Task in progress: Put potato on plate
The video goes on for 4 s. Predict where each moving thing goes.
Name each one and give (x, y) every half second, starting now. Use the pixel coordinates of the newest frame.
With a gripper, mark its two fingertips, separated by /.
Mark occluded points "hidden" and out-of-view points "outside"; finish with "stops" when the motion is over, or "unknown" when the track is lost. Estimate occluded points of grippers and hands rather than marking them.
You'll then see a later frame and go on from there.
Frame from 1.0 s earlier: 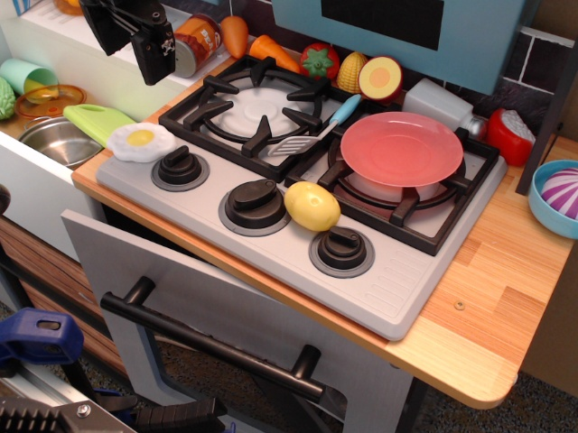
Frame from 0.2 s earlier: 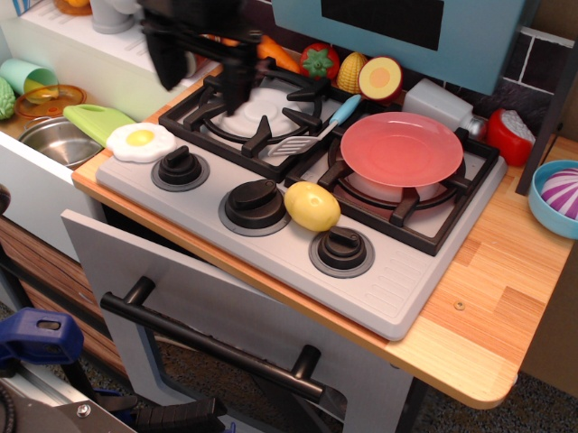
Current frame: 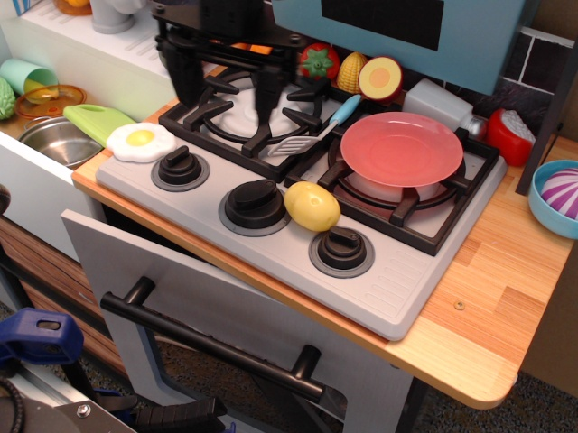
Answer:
yellow potato: (312, 206) (312, 206) (312, 206) (312, 206) (318, 207) (320, 195) (346, 130) (368, 119) (376, 136)
black robot gripper: (190, 106)/(264, 124) (255, 164)/(339, 173) (275, 196)/(357, 197) (271, 217)/(349, 212) (294, 235)/(350, 226) (294, 221)/(351, 215) (314, 148)/(374, 159) (343, 128)/(385, 150) (350, 119)/(404, 156)

